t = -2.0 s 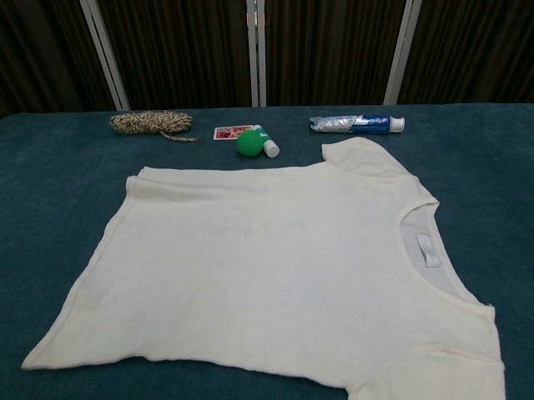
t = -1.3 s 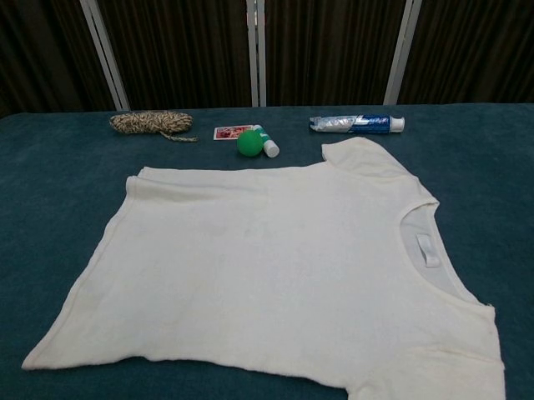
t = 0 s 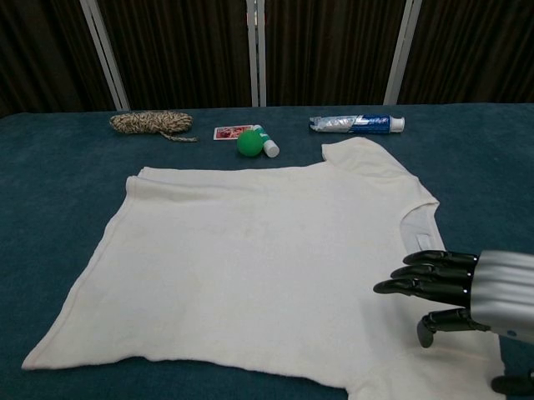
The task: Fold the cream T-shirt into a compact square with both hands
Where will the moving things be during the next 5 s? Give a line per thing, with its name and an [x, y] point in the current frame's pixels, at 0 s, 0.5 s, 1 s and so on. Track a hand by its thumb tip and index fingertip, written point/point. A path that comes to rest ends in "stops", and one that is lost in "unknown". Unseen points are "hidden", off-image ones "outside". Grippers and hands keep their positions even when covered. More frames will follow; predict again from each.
left robot hand: outside outside outside outside outside outside outside outside [2, 355]/[22, 319] [24, 369]/[58, 334] [37, 371]/[63, 339]
right robot hand: [494, 384]/[426, 345] [491, 374]/[426, 338] [519, 370]/[453, 338] [513, 374]/[447, 342] [489, 370]/[429, 341] [481, 364]/[443, 348] [476, 360]/[458, 354] [472, 350]/[454, 346] [474, 351]/[457, 346] stops

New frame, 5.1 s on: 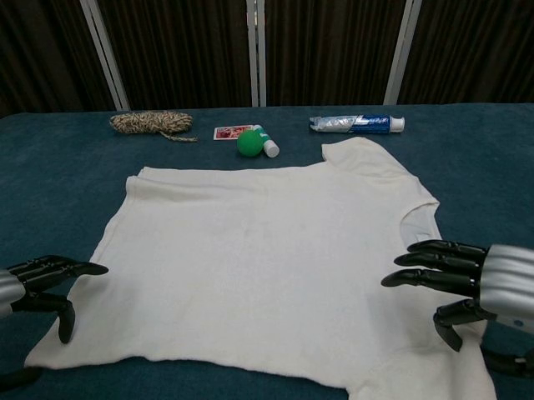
cream T-shirt: [282, 272] [283, 272] [283, 271] [282, 271] [278, 279] [272, 300] [270, 315] [272, 313] [271, 289] [259, 262] [259, 249]
left robot hand: [39, 371]/[64, 340] [56, 347]/[74, 340] [58, 341]/[71, 336] [50, 340]/[62, 334] [23, 359]/[33, 352] [1, 385]/[8, 381] [0, 398]/[0, 398] [2, 374]/[5, 373] [24, 282]/[34, 277] [70, 218]/[79, 210] [87, 199]/[94, 191]
right robot hand: [476, 353]/[458, 348] [476, 351]/[459, 346] [476, 349]/[459, 344] [481, 352]/[463, 347] [499, 367]/[478, 361] [518, 390]/[495, 387] [532, 398]/[513, 398] [518, 376]/[507, 374] [461, 288]/[444, 282] [424, 219]/[408, 213] [412, 193]/[397, 186]

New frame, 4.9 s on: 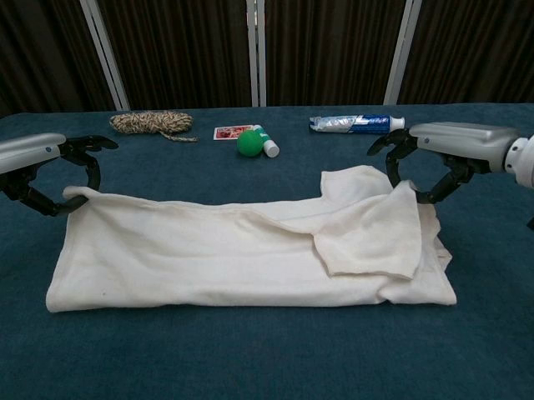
left robot hand: [85, 198]/[93, 190] [93, 202]/[99, 194] [93, 202]/[100, 195] [100, 201]/[106, 194] [103, 201]/[110, 192] [103, 199]/[113, 174] [99, 193]/[110, 140] [90, 179]/[98, 124] [78, 169]/[85, 112] outside outside
right robot hand: [412, 195]/[397, 188] [411, 189]/[397, 181] [410, 194]/[395, 186] [406, 189]/[390, 181] [407, 191]/[391, 181] [408, 194]/[391, 184] [410, 199]/[388, 183] [416, 206]/[379, 167] [438, 206]/[395, 140] [472, 173]/[425, 110] [414, 155]/[387, 118]

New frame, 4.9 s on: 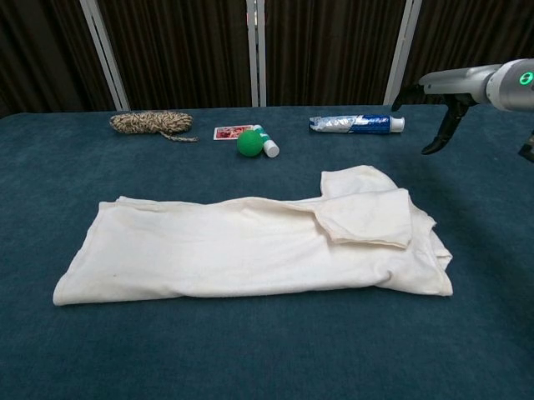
right robot hand: [423, 152]/[393, 109] [378, 166]/[364, 152] [368, 175]/[358, 166] [366, 179]/[359, 165] [370, 176]/[363, 160] [367, 175]/[359, 159] [376, 184]/[367, 169] [388, 201]/[381, 192] [388, 214]/[384, 208] [382, 223]/[345, 193] [374, 240]/[324, 205]

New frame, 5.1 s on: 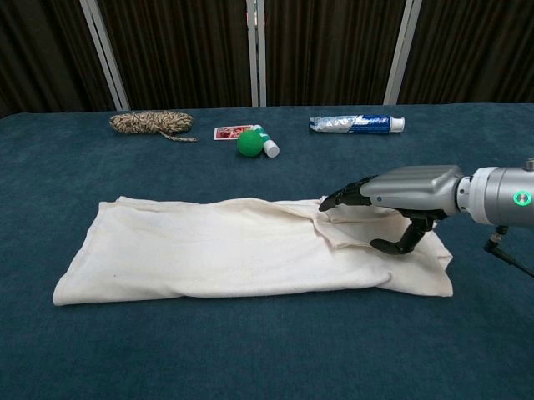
left robot hand: outside outside outside outside [0, 208]/[27, 128] [12, 240]/[59, 193] [48, 253]/[91, 217] [79, 254]/[124, 223] [81, 255]/[127, 227] [88, 244]/[133, 222] [95, 242]/[133, 226]
right robot hand: [372, 243]/[321, 209] [377, 254]/[325, 220] [390, 246]/[336, 208] [409, 218]/[350, 174] outside outside outside outside outside outside outside

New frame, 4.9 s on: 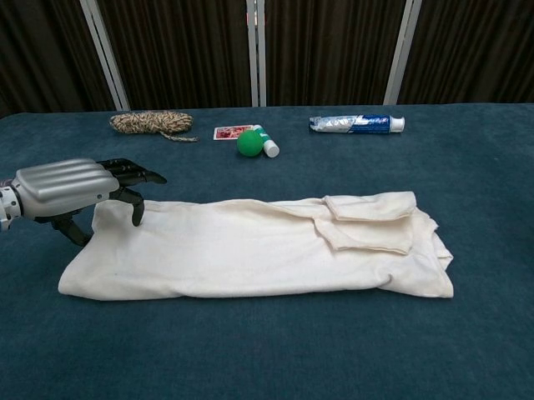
cream T-shirt: [258, 247] [259, 247] [259, 247] [236, 245] [151, 244] [100, 239] [125, 237] [160, 240] [177, 242] [184, 245] [186, 246]
left robot hand: [94, 242]/[136, 224] [97, 242]/[118, 232] [97, 239]/[119, 229] [55, 229]/[78, 218] [16, 220]/[22, 209] [0, 191]/[0, 178] [17, 166]/[28, 158] [104, 182]/[124, 172] [157, 194]/[180, 185] [194, 218]/[214, 212] [210, 227]/[229, 222]

